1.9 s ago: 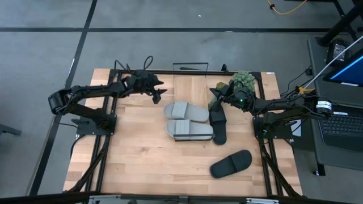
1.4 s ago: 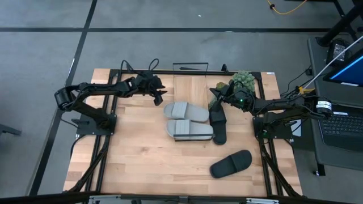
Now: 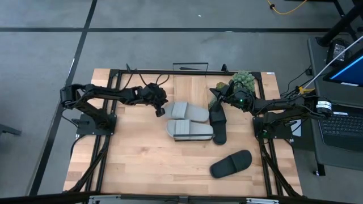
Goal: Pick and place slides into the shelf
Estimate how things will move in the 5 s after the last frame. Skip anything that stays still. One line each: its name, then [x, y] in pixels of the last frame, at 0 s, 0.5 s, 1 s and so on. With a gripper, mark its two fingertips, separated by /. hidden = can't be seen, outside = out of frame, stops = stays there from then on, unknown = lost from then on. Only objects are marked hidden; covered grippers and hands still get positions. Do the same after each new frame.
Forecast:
robot's left gripper: [168, 101]/[168, 101] [167, 107]/[167, 107] [169, 99]/[169, 99] [174, 90]/[174, 90] [180, 91]/[180, 91] [184, 97]/[184, 97] [184, 106]/[184, 106] [185, 102]/[185, 102] [184, 93]/[184, 93] [175, 100]/[175, 100] [172, 99]/[172, 99]
robot's right gripper: [210, 89]/[210, 89] [210, 90]/[210, 89] [210, 90]/[210, 89] [210, 90]/[210, 89] [210, 89]/[210, 89] [210, 90]/[210, 90] [210, 90]/[210, 90] [209, 91]/[209, 91] [207, 93]/[207, 93] [211, 100]/[211, 100] [211, 107]/[211, 106]

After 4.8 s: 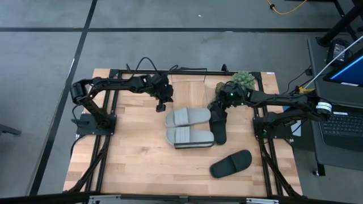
robot's left gripper: [173, 102]/[173, 102] [171, 98]/[171, 98] [171, 96]/[171, 96] [171, 96]/[171, 96] [171, 96]/[171, 96] [171, 95]/[171, 95] [178, 91]/[178, 91] [179, 92]/[179, 92] [163, 99]/[163, 99] [160, 101]/[160, 101] [160, 101]/[160, 101]
robot's right gripper: [211, 104]/[211, 104] [210, 106]/[210, 106] [208, 111]/[208, 110] [208, 113]/[208, 113] [209, 112]/[209, 112] [212, 106]/[212, 106] [215, 102]/[215, 102] [224, 105]/[224, 105] [233, 126]/[233, 126] [244, 140]/[244, 140] [241, 151]/[241, 151]

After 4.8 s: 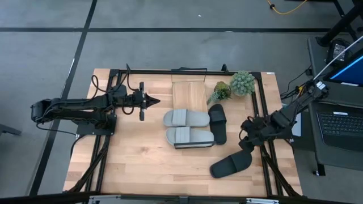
black slide sandal: [231, 164] [231, 164] [231, 164] [230, 164] [228, 166] [227, 167] [226, 168] [225, 168] [223, 167] [221, 166] [219, 164]
robot's right gripper: [244, 146]/[244, 146] [244, 156]/[245, 156] [246, 159]/[247, 158] [245, 158]/[248, 156] [241, 160]/[245, 158] [238, 163]/[242, 161] [237, 163]/[240, 161] [235, 167]/[238, 165] [233, 169]/[236, 167] [233, 168]/[233, 168] [229, 168]/[229, 168]

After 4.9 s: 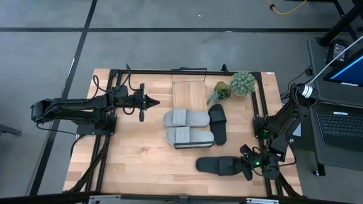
black slide sandal: [220, 165] [218, 157] [217, 149] [216, 141] [210, 116] [203, 97] [199, 88] [196, 84] [192, 82] [191, 86] [190, 90]
robot's left gripper: [160, 103]/[160, 103] [160, 103]/[160, 103] [160, 103]/[160, 103] [160, 102]/[160, 102] [160, 102]/[160, 102] [160, 102]/[160, 102] [160, 102]/[160, 103] [160, 96]/[160, 96] [158, 89]/[158, 89] stops
robot's right gripper: [230, 168]/[230, 168] [227, 167]/[227, 167] [227, 163]/[227, 162] [227, 149]/[227, 148] [223, 122]/[224, 122] [212, 107]/[212, 106] [207, 95]/[207, 95] [208, 88]/[208, 88] [203, 84]/[203, 83] [203, 86]/[203, 86] [201, 90]/[201, 89]

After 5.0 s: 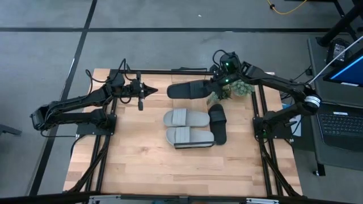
black slide sandal: [190, 90] [190, 95] [189, 99] [190, 100] [190, 101] stops
robot's right gripper: [201, 90]/[201, 89] [199, 95]/[199, 95] [198, 98]/[198, 98] [197, 99]/[198, 99] [198, 100]/[198, 100] [200, 103]/[200, 102] [201, 105]/[201, 105] [201, 105]/[202, 105] [201, 106]/[203, 105] [204, 108]/[205, 107] [205, 105]/[206, 104]

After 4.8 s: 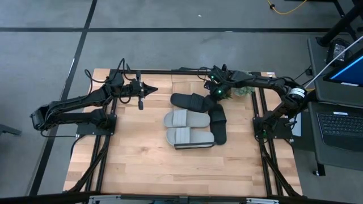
robot's left gripper: [158, 89]/[158, 89] [158, 89]/[158, 89] [158, 89]/[158, 89] [158, 87]/[158, 87] [157, 87]/[157, 87] [157, 86]/[157, 86] [160, 86]/[160, 86] [164, 92]/[164, 92] [165, 92]/[166, 94] [165, 95]/[166, 96] [168, 97]/[170, 99]
robot's right gripper: [205, 106]/[206, 105] [205, 104]/[206, 103] [205, 99]/[206, 97] [206, 100]/[207, 98] [209, 109]/[209, 109] [213, 105]/[213, 105] [211, 102]/[211, 102] [209, 100]/[209, 100] stops

